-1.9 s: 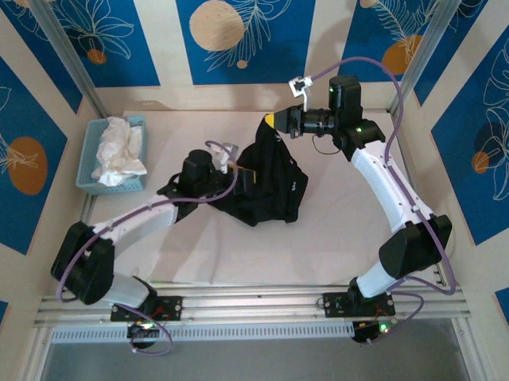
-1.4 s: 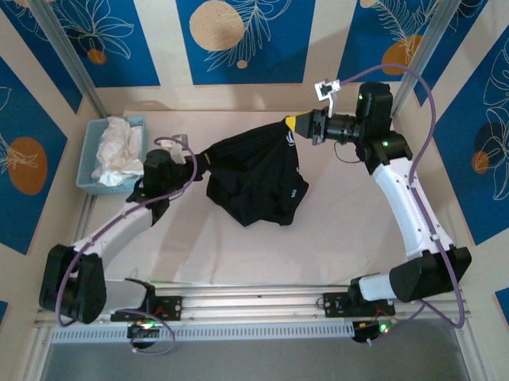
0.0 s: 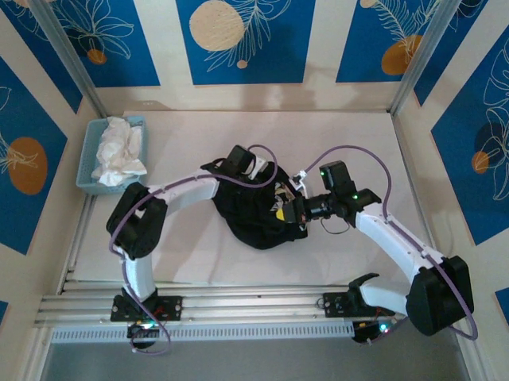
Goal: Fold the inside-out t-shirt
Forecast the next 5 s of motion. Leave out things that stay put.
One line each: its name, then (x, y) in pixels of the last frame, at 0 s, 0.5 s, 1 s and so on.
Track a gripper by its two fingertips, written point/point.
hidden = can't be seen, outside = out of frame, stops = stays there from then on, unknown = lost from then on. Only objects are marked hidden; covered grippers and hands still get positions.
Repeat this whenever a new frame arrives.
black t-shirt: (258, 204) (253, 204) (248, 203) (243, 203) (243, 203) (243, 202) (245, 185) (250, 188) stops
robot's left gripper: (254, 185)/(258, 187) (202, 103)/(202, 103) (193, 154)/(193, 154) (186, 216)/(199, 215) (231, 210)/(245, 218) (254, 211)/(254, 211) (220, 128)/(220, 128) (201, 152)/(220, 155) (238, 185)/(248, 190) (238, 178)/(238, 178) (235, 181)/(244, 184)
robot's right gripper: (278, 214)/(278, 214) (303, 158)/(303, 158) (275, 160)/(275, 160) (265, 235)/(265, 235) (269, 223)/(269, 223) (269, 220)/(269, 220) (263, 164)/(263, 164) (253, 147)/(253, 147) (254, 144)/(254, 144) (255, 142)/(255, 142) (251, 140)/(251, 140)

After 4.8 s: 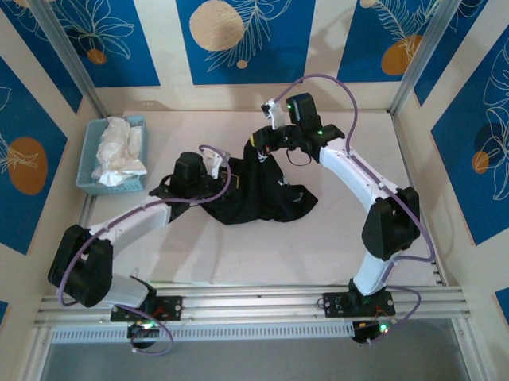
black t-shirt: (254, 190) (254, 190) (255, 190) (256, 190) (258, 189) (263, 189) (264, 195) (265, 200) (264, 202) stops
robot's left gripper: (236, 178)/(237, 178) (238, 187)/(247, 189) (241, 183)/(241, 183) (230, 180)/(230, 180) (223, 179)/(223, 179) (198, 182)/(198, 182) (203, 202)/(216, 205) (238, 198)/(251, 210) (258, 206)/(258, 206) (254, 185)/(254, 185) (253, 188)/(253, 188)
robot's right gripper: (251, 139)/(251, 139) (251, 140)/(251, 140) (251, 136)/(254, 135) (255, 166)/(267, 163) (259, 193)/(259, 193) (296, 175)/(296, 175) (288, 194)/(288, 194) (287, 195)/(287, 195) (291, 195)/(291, 195) (288, 199)/(297, 195) (263, 210)/(279, 198)

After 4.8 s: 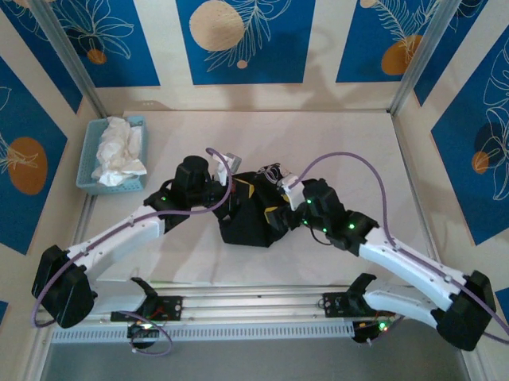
black t-shirt: (262, 205) (261, 204) (266, 213) stops
robot's left gripper: (253, 188)/(253, 188) (238, 177)/(238, 177) (211, 174)/(224, 179) (230, 207)/(246, 217) (239, 189)/(239, 190) (240, 191)/(240, 191) (240, 194)/(240, 194) (238, 193)/(238, 193) (229, 183)/(229, 183) (213, 189)/(228, 196) (239, 207)/(249, 219)
robot's right gripper: (269, 209)/(284, 197) (269, 201)/(269, 201) (264, 205)/(264, 205) (266, 204)/(266, 204) (273, 201)/(273, 201) (282, 193)/(292, 189) (259, 218)/(263, 211) (250, 212)/(250, 212) (264, 201)/(264, 201) (263, 194)/(263, 194) (262, 188)/(262, 188)

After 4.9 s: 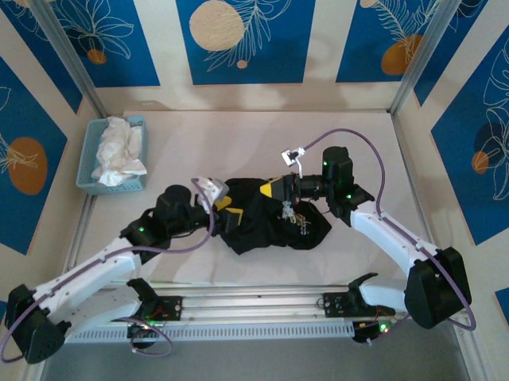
robot's left gripper: (231, 201)/(241, 211) (249, 211)/(250, 212) (252, 194)/(252, 194) (252, 185)/(252, 185) (252, 186)/(252, 186) (252, 186)/(252, 186) (236, 174)/(236, 174) (223, 186)/(235, 192) (219, 203)/(236, 214) (247, 203)/(248, 203) (253, 211)/(253, 211)
robot's right gripper: (261, 188)/(261, 188) (262, 188)/(262, 188) (263, 179)/(268, 177) (252, 213)/(255, 206) (249, 201)/(254, 196) (250, 191)/(258, 185) (261, 193)/(261, 193) (264, 193)/(264, 193) (265, 186)/(265, 186) (267, 188)/(267, 188) (273, 182)/(275, 182)

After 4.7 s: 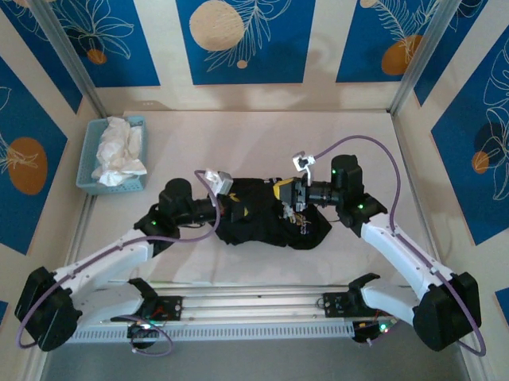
robot's left gripper: (251, 202)/(251, 202) (251, 209)/(251, 209) (245, 205)/(245, 205) (246, 205)/(246, 205) (243, 202)/(243, 202) (236, 193)/(237, 195) (238, 198)/(238, 198) stops
robot's right gripper: (272, 188)/(272, 188) (276, 185)/(281, 184) (265, 214)/(270, 206) (255, 214)/(260, 206) (264, 204)/(264, 204) (268, 204)/(268, 204) (267, 190)/(270, 189) (267, 210)/(270, 203) (255, 209)/(260, 201) (261, 207)/(261, 207) (269, 209)/(271, 205)

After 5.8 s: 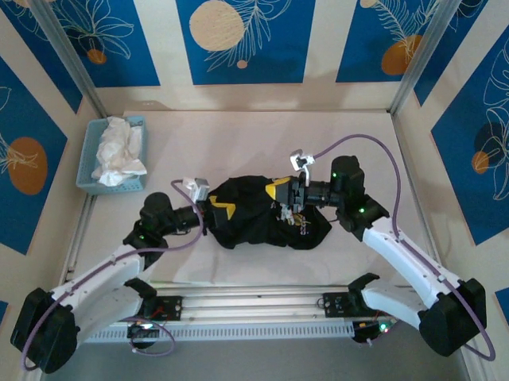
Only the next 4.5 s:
robot's left gripper: (232, 202)/(234, 205) (212, 204)/(226, 213) (229, 207)/(233, 212) (238, 215)/(244, 221) (241, 219)/(243, 221) (238, 219)/(238, 219) (248, 235)/(248, 235) (267, 252)/(269, 261) (203, 199)/(219, 202) (216, 208)/(224, 207)
robot's right gripper: (267, 187)/(267, 187) (257, 195)/(257, 195) (258, 195)/(258, 195) (259, 195)/(259, 195) (260, 193)/(260, 193) (276, 182)/(276, 182) (278, 187)/(278, 187) (293, 215)/(302, 215) (273, 191)/(289, 188) (268, 192)/(274, 191)

